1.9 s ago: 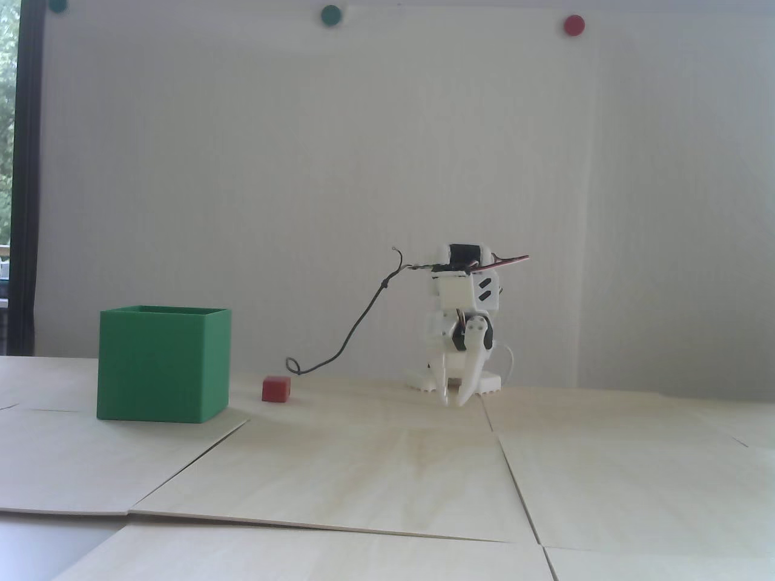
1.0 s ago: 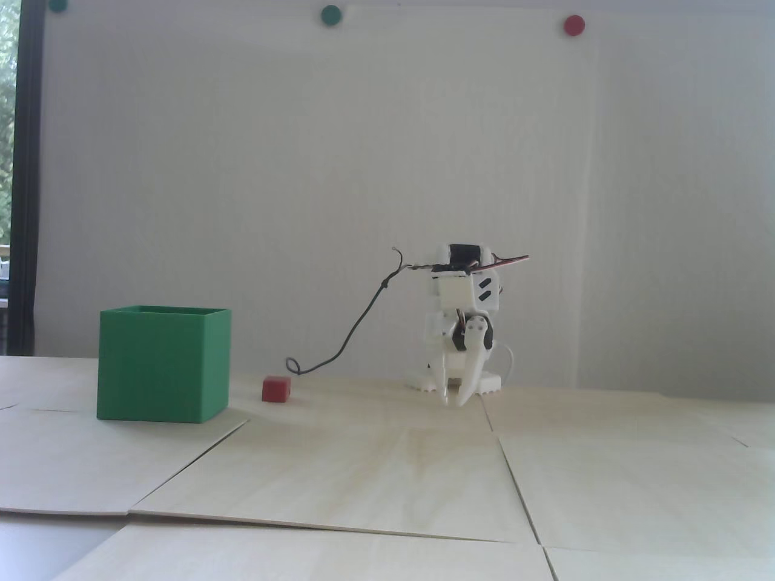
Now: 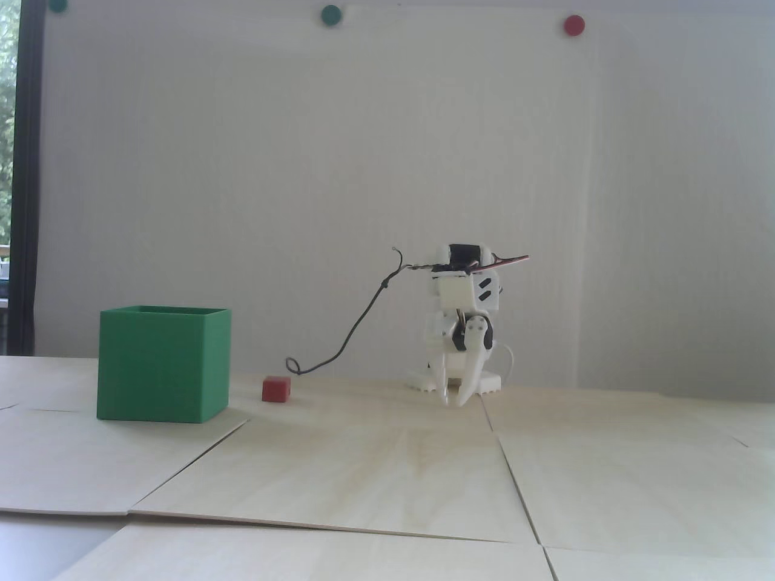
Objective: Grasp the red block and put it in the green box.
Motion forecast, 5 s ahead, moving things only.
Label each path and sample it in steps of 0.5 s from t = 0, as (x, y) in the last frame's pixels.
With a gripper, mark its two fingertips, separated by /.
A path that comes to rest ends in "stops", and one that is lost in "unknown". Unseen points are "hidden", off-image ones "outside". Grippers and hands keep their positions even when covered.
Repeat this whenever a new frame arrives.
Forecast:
gripper: (457, 404)/(457, 404) (457, 404)/(457, 404) (457, 404)/(457, 404) (457, 404)/(457, 404) (457, 404)/(457, 404) (457, 404)/(457, 404) (458, 401)/(458, 401) (457, 404)/(457, 404) (451, 379)/(451, 379) (407, 354)/(407, 354) (361, 342)/(361, 342)

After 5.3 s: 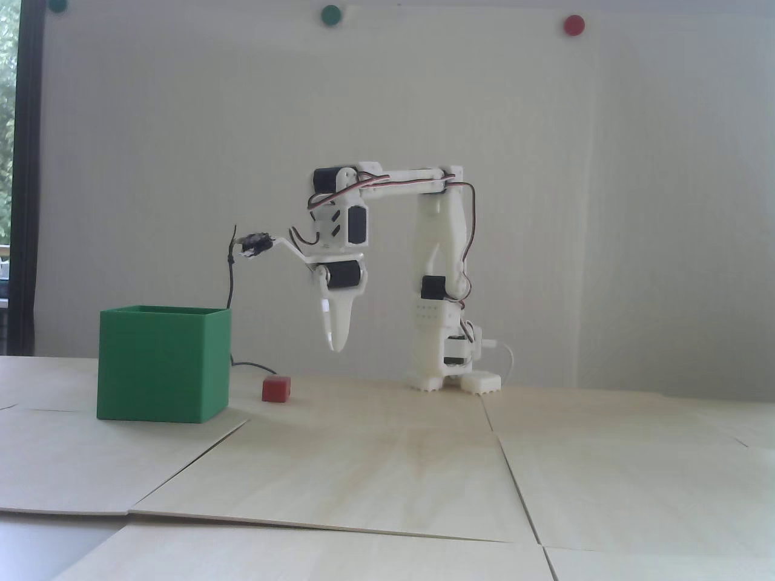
gripper: (335, 350)/(335, 350) (330, 350)/(330, 350) (298, 355)/(298, 355) (282, 354)/(283, 355) (294, 353)/(297, 355) (283, 346)/(286, 347) (279, 346)/(282, 348) (263, 346)/(266, 347) (263, 354)/(266, 356) (265, 355)/(268, 357) (270, 357)/(274, 359)

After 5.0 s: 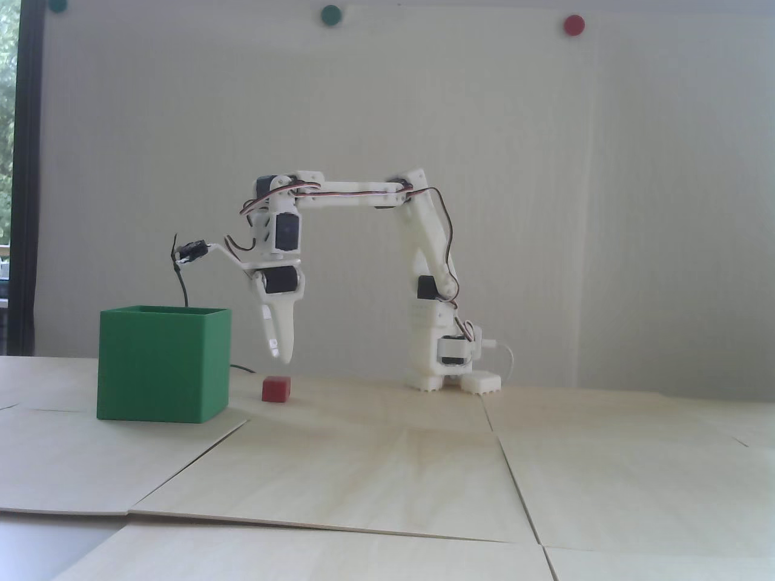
gripper: (270, 357)/(274, 359) (252, 356)/(256, 357) (252, 356)/(256, 358) (252, 356)/(257, 358) (240, 354)/(242, 356) (240, 354)/(242, 356) (244, 356)/(248, 357) (237, 353)/(239, 355) (233, 352)/(234, 353) (248, 362)/(250, 364) (248, 362)/(250, 364)

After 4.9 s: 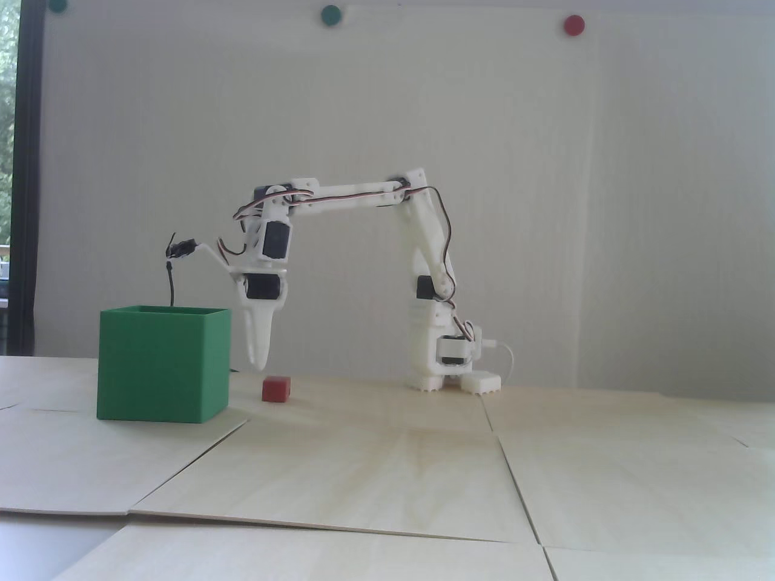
gripper: (248, 362)/(250, 364) (247, 348)/(249, 349) (247, 348)/(249, 349) (250, 349)/(253, 350) (253, 350)/(257, 351) (245, 347)/(247, 348) (251, 349)/(253, 351) (248, 333)/(249, 334) (262, 341)/(266, 342) (259, 342)/(262, 343) (257, 341)/(260, 342)

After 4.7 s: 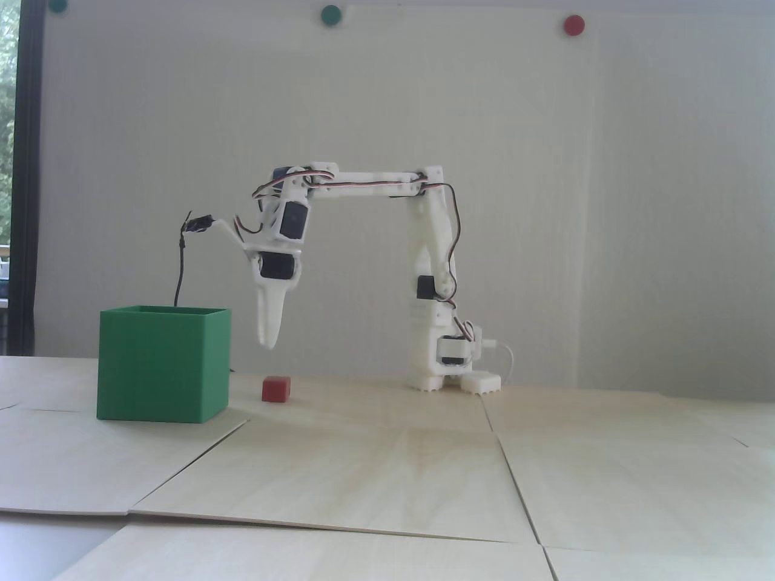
gripper: (257, 341)/(260, 342) (258, 344)/(260, 346) (260, 362)/(263, 365) (260, 371)/(262, 373) (260, 373)/(262, 375) (260, 373)/(262, 375) (264, 374)/(267, 377) (264, 374)/(267, 377) (259, 373)/(261, 376) (261, 378)/(263, 381) (264, 380)/(267, 383)

